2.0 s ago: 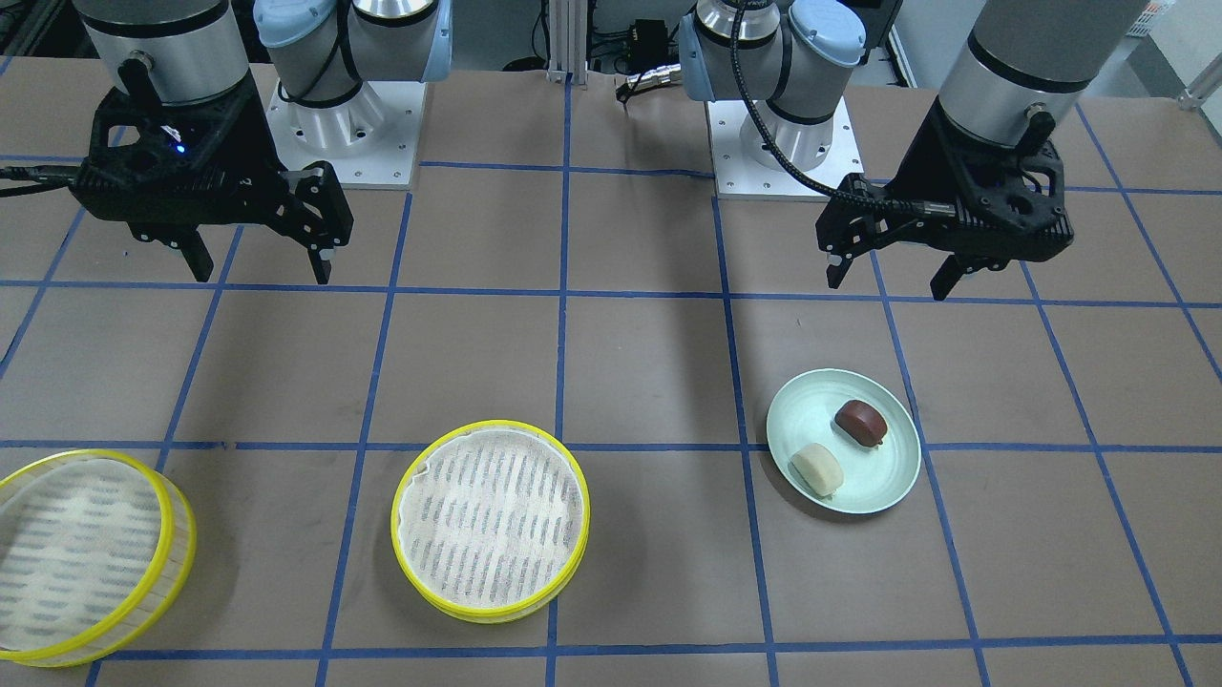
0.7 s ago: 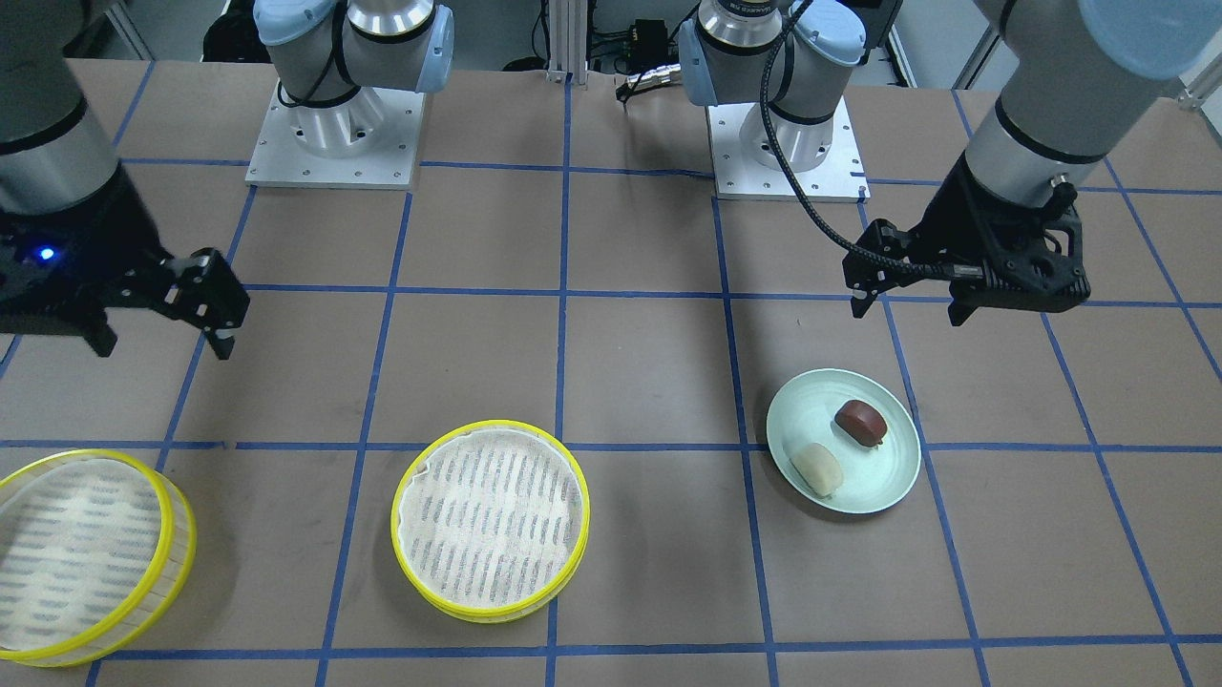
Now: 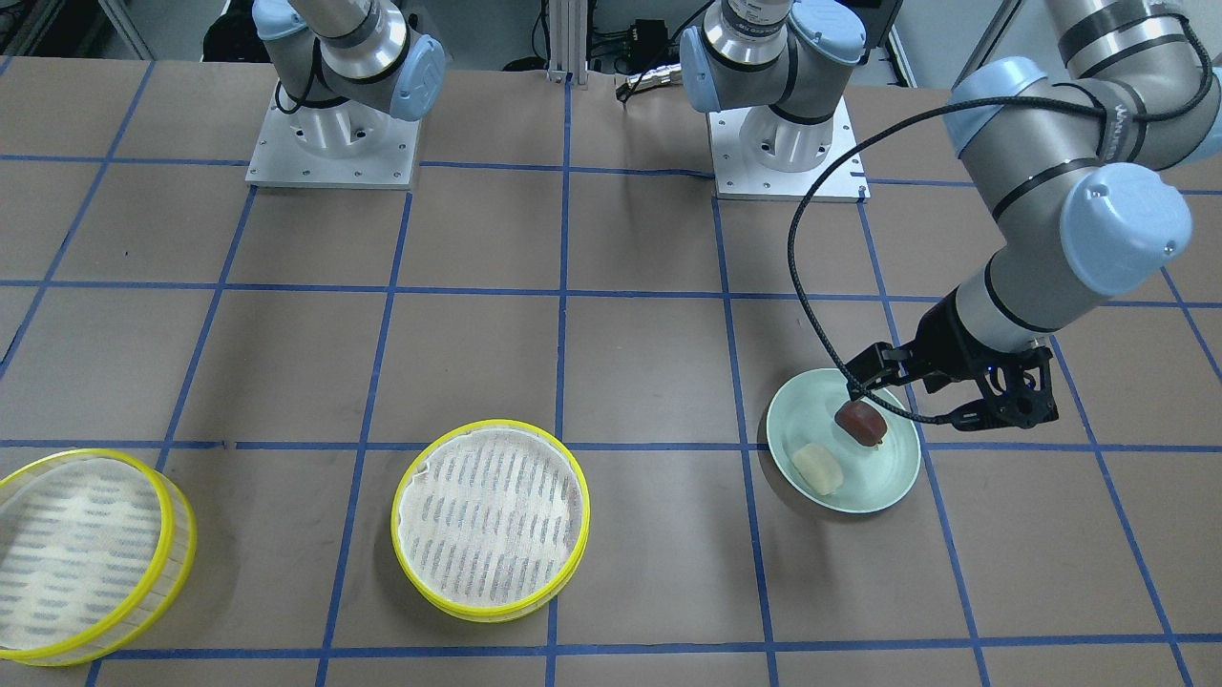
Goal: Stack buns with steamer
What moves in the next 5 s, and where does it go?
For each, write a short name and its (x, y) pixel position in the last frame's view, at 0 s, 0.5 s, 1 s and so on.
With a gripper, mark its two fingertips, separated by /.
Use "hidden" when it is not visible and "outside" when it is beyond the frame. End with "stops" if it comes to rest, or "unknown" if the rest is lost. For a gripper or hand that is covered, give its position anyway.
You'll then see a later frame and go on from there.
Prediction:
white bun: (817, 468) (822, 472) (827, 476) (832, 481) (725, 506) (635, 505) (571, 476) (541, 462) stops
yellow-rimmed steamer tray: (78, 555) (78, 555) (78, 555) (78, 555) (78, 555) (78, 555) (78, 555) (77, 552) (86, 544) (162, 530) (239, 516)
robot's left gripper: (922, 386)/(853, 392) (872, 435)/(817, 457) (843, 449)/(803, 467) (827, 474)/(823, 477) (749, 508)/(745, 512) (600, 499)/(597, 503) (540, 469)/(537, 472) (546, 462)/(528, 482) (562, 450)/(518, 498) (619, 478)/(574, 528) (817, 488)/(764, 526)
robot's right gripper: outside outside outside outside outside outside outside outside outside outside (88, 494)/(79, 493)

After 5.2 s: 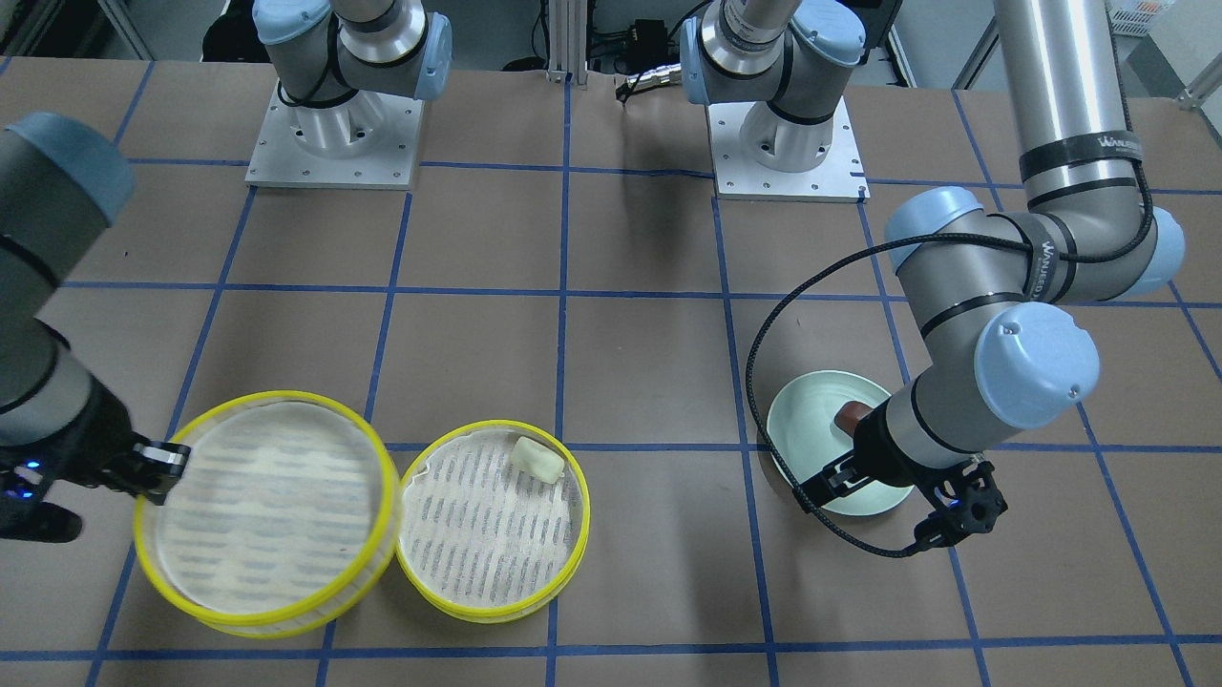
brown bun: (861, 422) (861, 422) (861, 422) (858, 422) (853, 423) (866, 433) (884, 444) (902, 455) (830, 467) (722, 479) (627, 488)
yellow-rimmed steamer tray: (267, 511) (358, 508) (449, 504) (494, 502) (488, 502) stops
robot's left gripper: (857, 468)/(799, 502) (902, 420)/(852, 458) (899, 411)/(858, 456) (877, 413)/(842, 458) (855, 427)/(843, 441) (867, 435)/(862, 442) (900, 464)/(896, 470) (915, 469)/(910, 474) (892, 475)/(888, 481) (768, 499)/(764, 505) (619, 498)/(614, 504)
robot's right gripper: (164, 493)/(155, 493) (347, 476)/(339, 475) (398, 480)/(390, 478) (396, 482)/(389, 480) (391, 482)/(383, 480) (392, 479)/(385, 478) (393, 480)/(385, 479) (392, 481)/(383, 479) (386, 488)/(339, 480) (353, 424)/(259, 411) (363, 304)/(267, 295)

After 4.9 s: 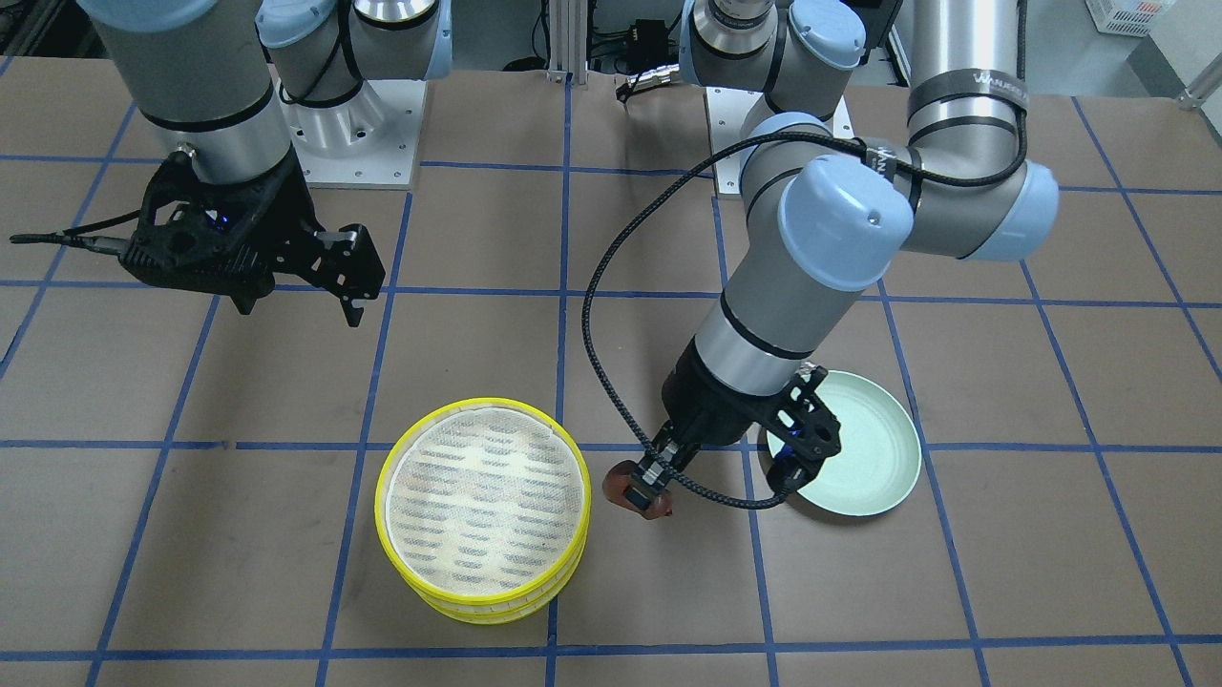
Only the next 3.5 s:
brown bun: (634, 489) (599, 486) (564, 482) (544, 478) stops
robot's left gripper: (639, 496)/(635, 502) (545, 489)/(540, 494) (549, 472)/(520, 498) (646, 477)/(592, 521) (835, 459)/(765, 476) (950, 376)/(862, 370) (948, 269)/(854, 258) (941, 258)/(847, 246)
robot's right gripper: (356, 319)/(259, 308) (373, 273)/(275, 266) (360, 279)/(260, 272) stops

